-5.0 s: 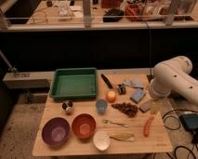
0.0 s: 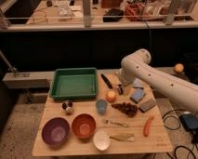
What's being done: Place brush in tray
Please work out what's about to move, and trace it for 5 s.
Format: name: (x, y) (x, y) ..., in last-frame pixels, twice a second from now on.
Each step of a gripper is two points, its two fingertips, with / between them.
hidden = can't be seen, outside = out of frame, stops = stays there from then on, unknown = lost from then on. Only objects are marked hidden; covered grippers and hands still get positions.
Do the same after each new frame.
robot's right gripper: (125, 96)/(115, 78) (122, 95)/(112, 78) (120, 93)/(109, 76) (118, 91)/(108, 76) (117, 91)/(107, 75) (116, 91)/(106, 76) (116, 91)/(105, 77) (116, 92)/(106, 77) (118, 93)/(109, 78) (119, 95)/(111, 80) (121, 97)/(114, 82)

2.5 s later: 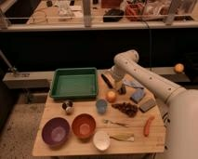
black-handled brush: (114, 85) (114, 85) (114, 85) (114, 85) (114, 85) (114, 85) (114, 85) (114, 85) (112, 83) (111, 81) (110, 79)
robot's right gripper: (116, 91)/(106, 76) (116, 91)/(105, 77) (116, 92)/(106, 77) (118, 93)/(109, 78) (119, 95)/(111, 80) (121, 97)/(114, 82) (122, 98)/(115, 83) (122, 98)/(115, 83) (122, 98)/(116, 86) (121, 97)/(116, 87) (119, 93)/(117, 90)

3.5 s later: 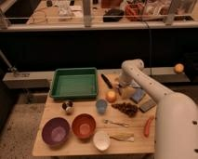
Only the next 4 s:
black-handled brush: (114, 85) (112, 83) (111, 81) (110, 79) (108, 77) (107, 75) (106, 73) (104, 71) (103, 69)
robot's right gripper: (122, 98)/(115, 83) (122, 98)/(116, 86) (121, 97)/(116, 87) (119, 93)/(117, 90) (118, 91)/(117, 90) (117, 88)/(117, 87) (115, 85)/(115, 83) (114, 82)/(113, 80) (109, 77)/(109, 76)

